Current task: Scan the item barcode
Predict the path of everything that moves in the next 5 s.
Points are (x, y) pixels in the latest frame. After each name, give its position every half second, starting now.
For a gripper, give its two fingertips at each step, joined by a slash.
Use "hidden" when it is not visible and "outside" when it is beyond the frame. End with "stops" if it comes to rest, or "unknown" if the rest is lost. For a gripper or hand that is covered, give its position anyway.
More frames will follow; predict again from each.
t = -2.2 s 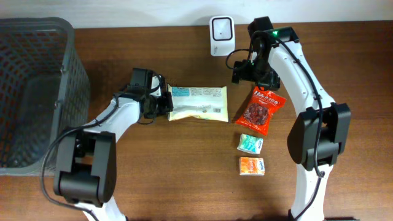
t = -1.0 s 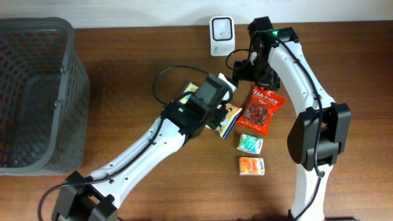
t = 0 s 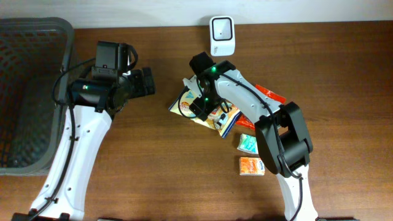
pale yellow snack bag: (206, 109) (204, 104) (211, 101) (216, 98) (211, 74) (219, 23) (236, 22) (307, 62) (391, 112) (384, 118) (384, 118)
robot's left gripper: (115, 86)/(148, 79) (115, 86)/(148, 79) (115, 87)/(148, 80) (115, 87)/(148, 80) (115, 87)/(148, 80) (115, 87)/(148, 81) (115, 87)/(148, 81) (115, 89)/(148, 82) (116, 87)/(148, 79) (133, 91)/(163, 84) (154, 98)/(183, 95)
robot's right gripper: (200, 117)/(214, 102) (207, 107)/(207, 107) (211, 84)/(211, 84) (206, 105)/(229, 96) (216, 93)/(216, 93) (220, 16)/(220, 16) (234, 10)/(234, 10) (331, 38)/(331, 38) outside (330, 71)/(347, 88) (246, 114)/(272, 116)

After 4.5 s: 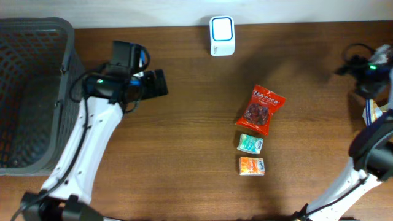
red Hacks candy bag: (260, 110) (260, 110) (259, 107) (256, 101) (256, 100) (255, 99) (208, 83) (179, 82) (191, 101) (197, 109) (201, 115)
robot's left gripper: (133, 91)/(163, 84) (154, 98)/(183, 95) (154, 98)/(183, 95) (160, 98)/(187, 96) (224, 99)/(246, 99) (236, 103)/(239, 103) (203, 85)/(203, 85) (155, 84)/(155, 84) (211, 111)/(227, 127) (191, 94)/(194, 95) (193, 121)/(193, 121)
robot's right gripper: (330, 71)/(347, 88) (246, 114)/(272, 116) (245, 121)/(272, 125) (229, 96)/(252, 96) (279, 86)/(306, 96) stops

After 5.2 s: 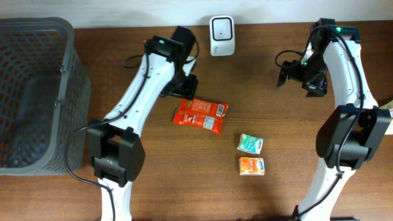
red Hacks candy bag: (201, 115) (201, 115) (206, 114) (203, 107) (167, 86) (163, 84) (157, 88) (171, 102) (177, 107) stops
robot's left gripper: (173, 95)/(191, 99) (165, 119)/(188, 115) (183, 118)/(200, 112) (189, 117)/(189, 117) (160, 81)/(160, 81) (170, 96)/(170, 96) (150, 82)/(150, 82) (198, 113)/(211, 120) (122, 64)/(157, 65) (81, 81)/(116, 69) (76, 85)/(111, 72)
robot's right gripper: (279, 86)/(306, 96) (279, 86)/(306, 96) (279, 86)/(306, 96) (279, 86)/(306, 96) (279, 86)/(306, 96) (279, 86)/(306, 96) (279, 86)/(306, 96) (279, 86)/(306, 96) (275, 79)/(300, 89) (191, 90)/(210, 83) (171, 110)/(182, 99)

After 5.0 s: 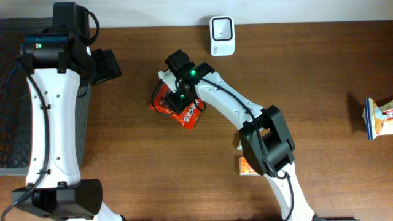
pale yellow snack bag: (384, 118) (384, 118) (384, 118) (384, 118) (384, 118) (384, 118) (382, 115) (379, 108) (379, 111) stops
red Hacks candy bag: (177, 107) (175, 108) (181, 98) (211, 43) (219, 29) (243, 29) (349, 76) (360, 111) (362, 120) stops
robot's left gripper: (76, 85)/(111, 72) (76, 85)/(111, 72) (76, 85)/(111, 72) (78, 85)/(113, 73) (80, 85)/(114, 72) (81, 85)/(115, 72) (94, 84)/(128, 73) (98, 82)/(132, 71) (151, 93)/(179, 88) (212, 125)/(234, 130) (237, 145)/(252, 150)
robot's right gripper: (171, 110)/(182, 99) (172, 112)/(180, 102) (185, 92)/(185, 92) (216, 38)/(216, 38) (222, 25)/(222, 25) (235, 37)/(235, 37) (387, 96)/(387, 96) (366, 107)/(373, 117) (356, 71)/(372, 99) (336, 73)/(354, 99) (336, 73)/(354, 99)

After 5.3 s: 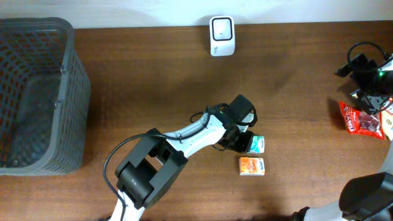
teal tissue pack: (252, 144) hidden hidden hidden hidden (207, 87) (207, 87) (207, 87) (206, 87) (203, 86) (196, 80)
robot's left gripper: (244, 148)/(248, 149) (210, 110)/(212, 110) (194, 93)/(195, 93) (195, 78)/(197, 78) (200, 88)/(208, 91) (192, 75)/(210, 77) (189, 89)/(205, 87) (189, 91)/(204, 89) (200, 91)/(208, 90) (182, 87)/(182, 87) (185, 76)/(185, 76)

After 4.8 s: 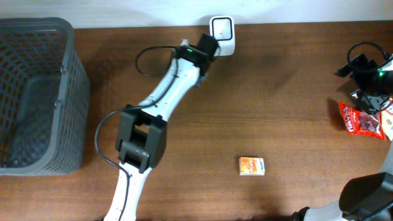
teal tissue pack: (198, 79) (192, 82) (191, 88) hidden (190, 79) (185, 90) (178, 88) stops
robot's left gripper: (177, 78)/(177, 78) (190, 86)/(190, 86) (186, 94)/(193, 97) (201, 97)/(208, 99) (183, 80)/(183, 80) (183, 93)/(185, 96) (197, 105)/(203, 113) (176, 76)/(193, 83) (165, 72)/(184, 76) (161, 71)/(177, 71) (175, 84)/(178, 84)

